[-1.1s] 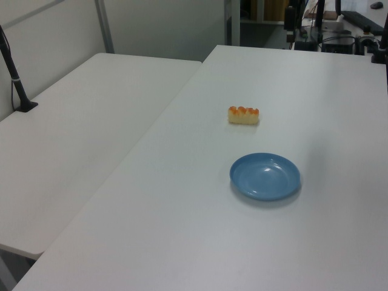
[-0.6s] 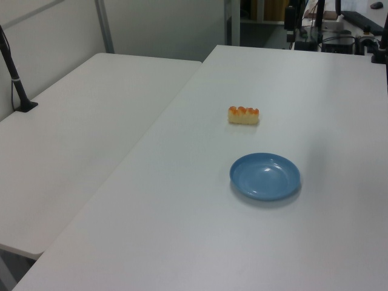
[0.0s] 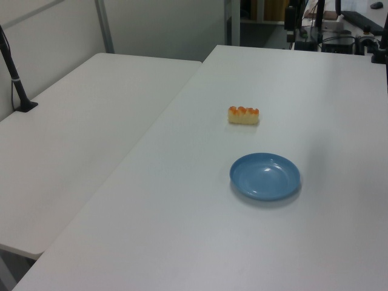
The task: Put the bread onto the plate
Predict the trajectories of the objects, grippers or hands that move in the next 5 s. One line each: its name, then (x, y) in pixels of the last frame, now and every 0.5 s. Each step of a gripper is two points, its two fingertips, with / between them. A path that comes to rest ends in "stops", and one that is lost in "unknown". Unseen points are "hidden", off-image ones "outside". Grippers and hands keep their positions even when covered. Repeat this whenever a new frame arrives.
yellow bread with orange top: (244, 116) (244, 116) (244, 116) (244, 116) (243, 115) (245, 112) (257, 137) (263, 160) (264, 170) stops
gripper: (298, 29)/(291, 42) (280, 43)/(275, 56) (256, 81)/(252, 95) (246, 106)/(242, 119) (242, 117)/(238, 124) (242, 111)/(240, 115) (256, 143)/(255, 148) (263, 167)/(261, 172) (264, 169)/(257, 182) (260, 149)/(249, 167) (268, 91)/(260, 108)

